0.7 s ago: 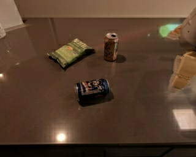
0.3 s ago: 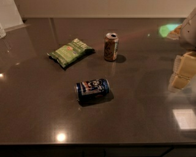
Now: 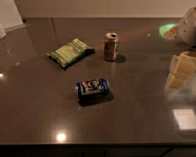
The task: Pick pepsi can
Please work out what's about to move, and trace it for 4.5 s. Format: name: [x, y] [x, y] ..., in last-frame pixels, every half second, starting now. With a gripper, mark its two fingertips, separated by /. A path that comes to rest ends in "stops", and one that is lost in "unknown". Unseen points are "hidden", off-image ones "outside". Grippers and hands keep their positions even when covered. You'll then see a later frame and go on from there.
blue Pepsi can: [92, 90] [92, 90] [92, 90] [92, 90] [92, 90] [92, 90] [92, 90] [92, 90] [91, 89] [92, 82]
robot gripper: [170, 90]/[163, 37] [152, 94]/[142, 42] [136, 97]/[123, 47] [121, 100]/[108, 53] [112, 105]/[98, 58] [105, 109]/[92, 64] [100, 111]/[89, 71] [96, 109]/[89, 77] [93, 98]/[90, 82] [93, 93]/[90, 76]

